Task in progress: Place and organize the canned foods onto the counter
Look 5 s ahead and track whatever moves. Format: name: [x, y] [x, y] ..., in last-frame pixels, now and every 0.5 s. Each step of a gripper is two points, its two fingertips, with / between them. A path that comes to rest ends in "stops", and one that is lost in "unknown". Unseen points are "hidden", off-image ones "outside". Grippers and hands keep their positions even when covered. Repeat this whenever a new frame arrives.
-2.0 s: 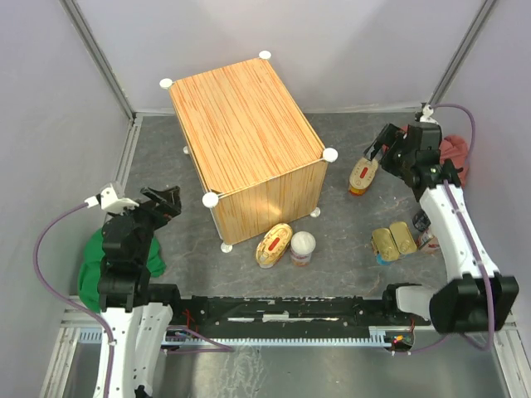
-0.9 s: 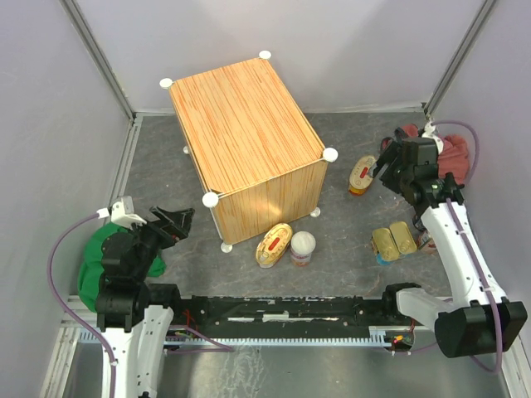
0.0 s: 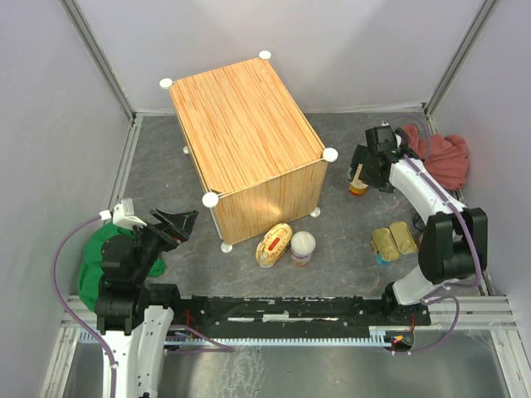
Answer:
gold oval tin with red mark: [363, 175] [363, 175] [363, 175] [363, 177] [374, 157] [353, 107] [310, 99] [274, 109] [262, 104] [257, 96] [256, 94]
robot's left gripper: [178, 220]/[195, 211] [181, 219]/[197, 209] [182, 219]/[199, 209] [182, 220]/[199, 210] [179, 221]/[195, 213] [175, 222]/[192, 215] [175, 216]/[191, 208] [176, 212]/[192, 206] [177, 210]/[192, 204] [181, 208]/[196, 202] [181, 208]/[196, 202]
robot's right gripper: [354, 180]/[380, 189] [348, 176]/[374, 183] [350, 180]/[374, 185] [353, 183]/[374, 187] [363, 160]/[386, 165] [355, 107]/[382, 111] [293, 104]/[319, 102] [262, 118]/[287, 111] [253, 110]/[277, 101] [244, 97]/[273, 87] [265, 104]/[295, 93]

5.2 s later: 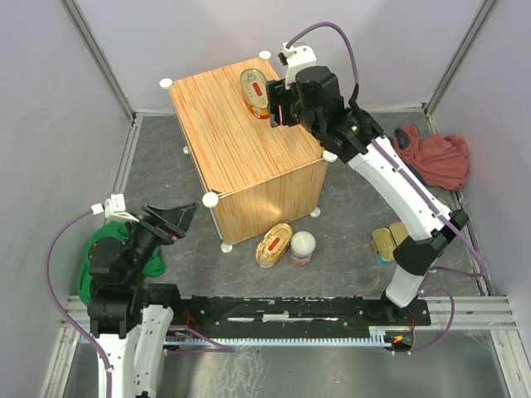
gold oval tin with red mark: [256, 94] [255, 91] [255, 89] [252, 84] [251, 80] [253, 78] stops
robot's left gripper: [181, 208]/[196, 202] [181, 208]/[195, 202] [180, 208]/[195, 202] [181, 208]/[195, 202] [181, 209]/[196, 202] [182, 210]/[196, 203] [176, 214]/[194, 208] [175, 230]/[196, 228] [151, 219]/[176, 211] [54, 134]/[83, 112] [204, 135]/[234, 137]
robot's right gripper: [270, 107]/[293, 100] [270, 122]/[275, 121] [268, 112]/[274, 110] [263, 104]/[270, 102] [261, 100]/[269, 97] [266, 96]/[276, 94] [272, 119]/[290, 114] [322, 174]/[347, 171] [338, 214]/[362, 213] [333, 219]/[357, 217] [324, 220]/[349, 216]

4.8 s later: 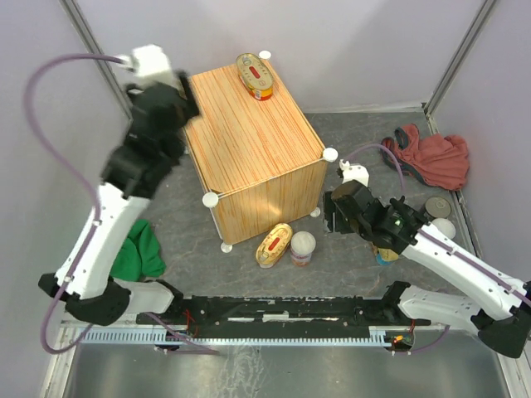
tall can with white lid: [303, 248] [303, 248] [303, 248] [303, 248] [303, 248] [304, 247] [307, 243] [316, 241] [325, 242] [329, 242] [329, 242]
robot's left gripper: [152, 99]/[182, 91] [261, 198]/[296, 215] [247, 236]/[277, 251] [248, 259]/[273, 272] [245, 262]/[270, 272] [249, 256]/[274, 264] [248, 247]/[273, 256] [251, 244]/[274, 256] [255, 243]/[277, 256] [256, 246]/[278, 259] [258, 247]/[280, 260]
robot's right gripper: [325, 220]/[349, 217] [330, 219]/[358, 216] [331, 232]/[361, 228] [316, 241]/[343, 234] [297, 250]/[323, 239] [291, 248]/[316, 238] [292, 242]/[312, 234] [306, 238]/[328, 233] [314, 238]/[336, 234] [318, 239]/[340, 235] [319, 239]/[341, 234]

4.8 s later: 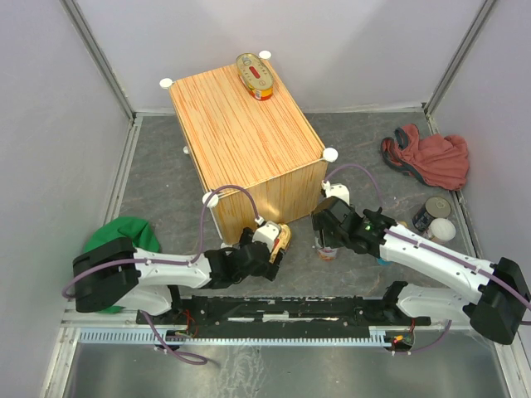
gold oval tin with red mark: [274, 245] [276, 245] [290, 248] [299, 241] [305, 211] [284, 163] [246, 117] [224, 77] hidden hidden hidden
robot's left gripper: [257, 248]/[279, 261] [264, 247]/[282, 257] [275, 252]/[293, 265] [281, 248]/[301, 262] [288, 220]/[314, 231] [272, 183]/[303, 190] [228, 136]/[258, 134] [215, 110]/[241, 104] [216, 99]/[241, 93] [212, 97]/[237, 90] [210, 98]/[233, 91]
robot's right gripper: [319, 239]/[340, 235] [320, 238]/[342, 234] [325, 236]/[347, 233] [327, 234]/[353, 231] [327, 231]/[355, 229] [332, 232]/[360, 230] [333, 229]/[362, 228] [338, 230]/[366, 229] [343, 232]/[371, 230] [346, 234]/[374, 233] [348, 237]/[376, 236]

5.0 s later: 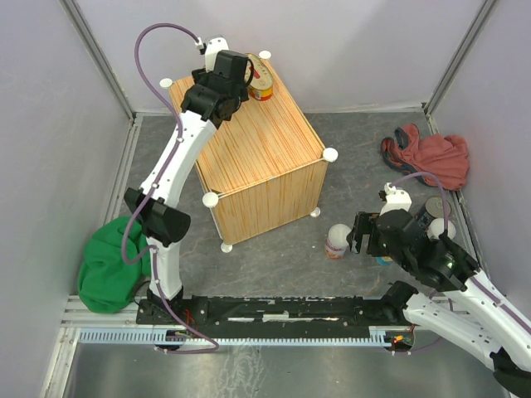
tall can with white lid: [336, 240] [336, 240] [336, 240] [336, 240] [336, 240] [336, 240] [336, 240] [336, 240] [337, 241] [342, 243] [344, 232]
robot's left gripper: [209, 98]/[233, 91] [208, 97]/[232, 90] [206, 98]/[234, 89] [206, 96]/[235, 87] [203, 89]/[234, 77] [222, 99]/[257, 88] [244, 133]/[283, 128] [252, 150]/[290, 148] [247, 172]/[284, 172] [244, 186]/[280, 187] [235, 195]/[269, 196]
robot's right gripper: [348, 237]/[376, 236] [346, 238]/[375, 237] [346, 238]/[375, 237] [346, 238]/[375, 237] [343, 238]/[372, 236] [337, 235]/[366, 233] [331, 237]/[361, 235] [328, 239]/[356, 237] [327, 240]/[352, 238] [329, 240]/[352, 238] [335, 228]/[359, 226]

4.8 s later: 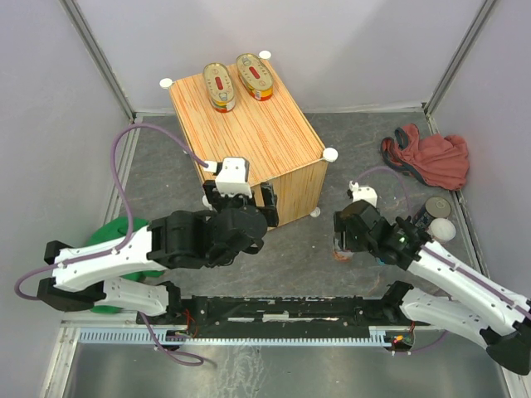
tall can with white lid: [344, 242] [342, 210] [322, 179] [277, 155] [238, 139] [235, 136] stops
robot's left gripper: [238, 194]/[273, 195] [236, 193]/[270, 194] [226, 184]/[261, 184] [218, 174]/[254, 176] [203, 169]/[240, 173] [201, 173]/[238, 177] [203, 174]/[242, 178] [208, 175]/[246, 179] [211, 175]/[250, 179] [211, 155]/[249, 157] [214, 146]/[251, 149]
robot's right gripper: [335, 240]/[358, 237] [339, 208]/[364, 204] [319, 169]/[346, 162] [259, 147]/[285, 138] [226, 134]/[251, 124] [220, 128]/[245, 118] [217, 128]/[243, 117] [214, 123]/[245, 111] [221, 114]/[253, 104] [240, 111]/[273, 101] [278, 126]/[312, 117]

